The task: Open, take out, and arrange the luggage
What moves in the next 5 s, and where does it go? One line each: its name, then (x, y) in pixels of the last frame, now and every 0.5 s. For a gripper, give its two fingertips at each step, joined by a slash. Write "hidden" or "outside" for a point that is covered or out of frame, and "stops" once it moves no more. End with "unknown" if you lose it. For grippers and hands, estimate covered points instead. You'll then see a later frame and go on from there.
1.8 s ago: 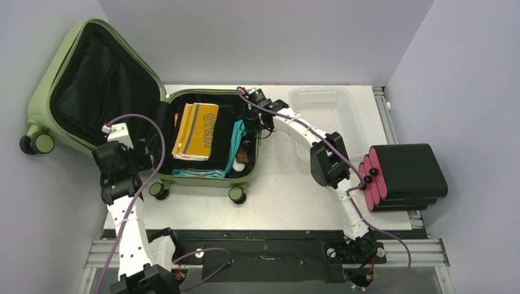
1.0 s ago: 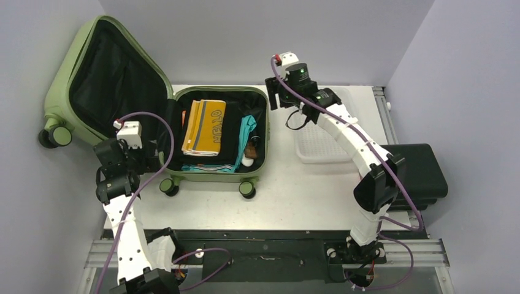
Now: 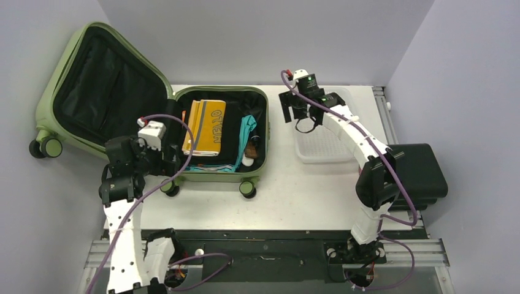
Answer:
white plastic basket: (326, 123) (323, 126) (319, 128) (316, 131) (312, 137) (306, 139) stops
left gripper: (176, 171)/(179, 156) (182, 162)/(186, 146) (188, 154)/(193, 136) (193, 145)/(201, 126) (193, 138)/(199, 118) (187, 133)/(186, 113) (198, 131)/(187, 113) (202, 126)/(190, 112) (203, 109)/(192, 108) (204, 104)/(195, 106) (204, 103)/(197, 106)
right gripper: (287, 123)/(299, 119) (289, 136)/(298, 133) (291, 150)/(298, 147) (292, 164)/(297, 161) (282, 159)/(288, 156) (285, 133)/(297, 127) (245, 114)/(260, 111) (211, 115)/(228, 115) (220, 109)/(236, 111) (222, 102)/(236, 107) (219, 99)/(233, 105)

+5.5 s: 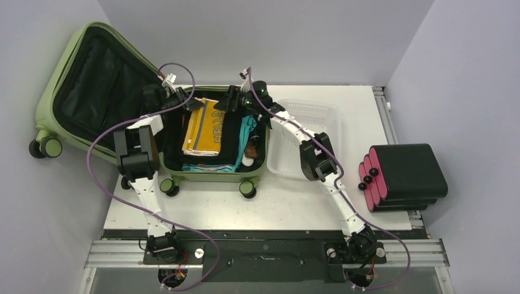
right gripper: (214, 106)/(227, 111) (220, 104)/(233, 109) (221, 102)/(235, 108) (214, 105)/(228, 111) (219, 102)/(233, 108) (213, 103)/(226, 110) (219, 105)/(233, 110) (218, 106)/(231, 111) (217, 107)/(230, 113) (215, 109)/(227, 114) (211, 113)/(214, 116)

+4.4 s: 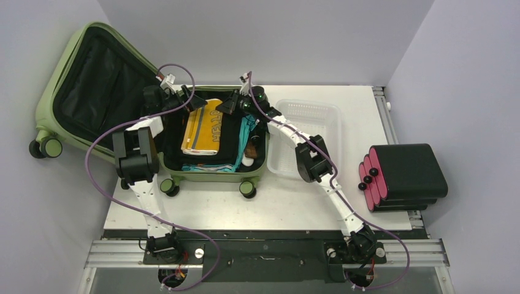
left gripper: (207, 102)/(193, 110) (205, 104)/(199, 108) (202, 105)/(199, 108) (204, 107)/(200, 111) (202, 106)/(199, 110) (201, 104)/(198, 107) (203, 106)/(200, 108) (204, 103)/(200, 105) (206, 97)/(202, 100) stops
right gripper: (216, 108)/(228, 114) (211, 113)/(216, 116) (212, 112)/(215, 115) (213, 111)/(216, 114) (214, 112)/(217, 114) (214, 111)/(218, 114) (214, 105)/(218, 108) (214, 102)/(218, 105) (215, 104)/(218, 106) (216, 102)/(220, 105) (218, 100)/(221, 102)

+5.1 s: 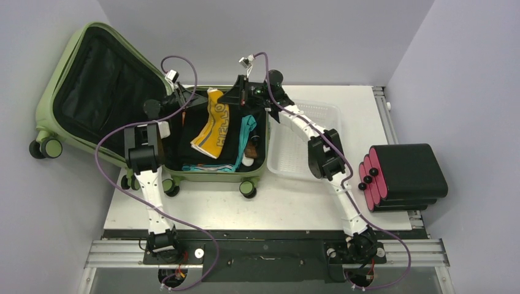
yellow HELLO towel: (213, 126) (234, 124) (272, 135) (298, 146) (306, 146) (310, 145) (308, 144) stops
left gripper: (207, 99)/(203, 102) (200, 97)/(196, 101) (200, 99)/(196, 103) (198, 105)/(194, 109) (198, 105)/(194, 109) (212, 109)/(208, 110) (251, 122)/(247, 113) (289, 135)/(286, 117) (310, 138)/(307, 115) (314, 130)/(311, 109) (288, 97)/(277, 75)
right gripper: (218, 99)/(221, 102) (242, 98)/(245, 101) (285, 111)/(288, 113) (306, 122)/(309, 122) (314, 122)/(321, 122) (322, 123)/(332, 121) (332, 123)/(344, 121) (341, 123)/(355, 122) (342, 124)/(357, 124) (333, 127)/(350, 126) (318, 115)/(332, 115)

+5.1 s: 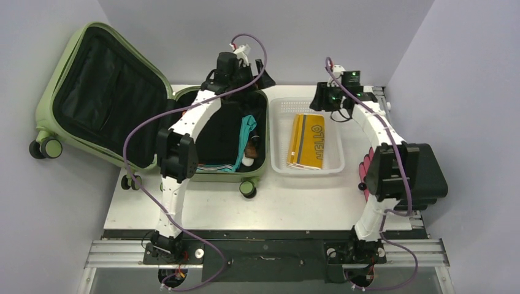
left gripper: (275, 84)/(260, 63) (276, 100)/(262, 78) (278, 107)/(264, 84) (279, 107)/(264, 84) (278, 106)/(263, 83) (220, 87)/(207, 66) (187, 124)/(183, 102) (185, 140)/(181, 120) (189, 143)/(181, 127) (193, 147)/(182, 134) (196, 139)/(182, 124)
right gripper: (312, 110)/(323, 110) (302, 119)/(312, 118) (295, 127)/(304, 125) (291, 128)/(300, 126) (290, 124)/(300, 122) (293, 105)/(309, 103) (244, 118)/(260, 121) (226, 129)/(242, 131) (224, 137)/(239, 136) (221, 145)/(236, 140) (226, 130)/(241, 130)

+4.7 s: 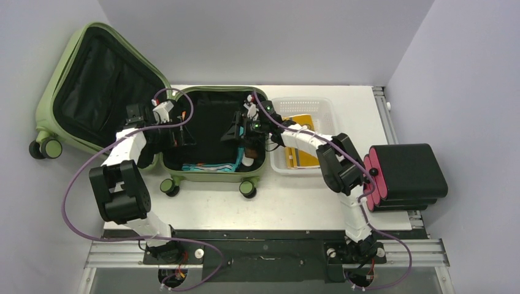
black folded garment: (210, 132) (210, 132) (210, 132) (209, 132) (208, 132) (208, 132) (208, 132) (209, 131) (210, 129) (218, 124) (240, 119)
left gripper: (195, 144)/(183, 130) (197, 134)/(182, 119) (199, 132)/(183, 118) (196, 133)/(184, 123) (192, 134)/(185, 129) (188, 135)/(185, 132) (191, 131)/(188, 129) (195, 127)/(191, 125) (198, 122)/(194, 120) (203, 114)/(199, 112) (223, 112)/(220, 109)
right gripper: (221, 139)/(236, 136) (231, 122)/(245, 126) (228, 122)/(242, 126) (226, 124)/(237, 127) (225, 125)/(232, 128) (226, 127)/(230, 128) (223, 125)/(227, 127) (221, 124)/(225, 125) (223, 124)/(227, 124) (229, 113)/(233, 114) (249, 108)/(253, 109)

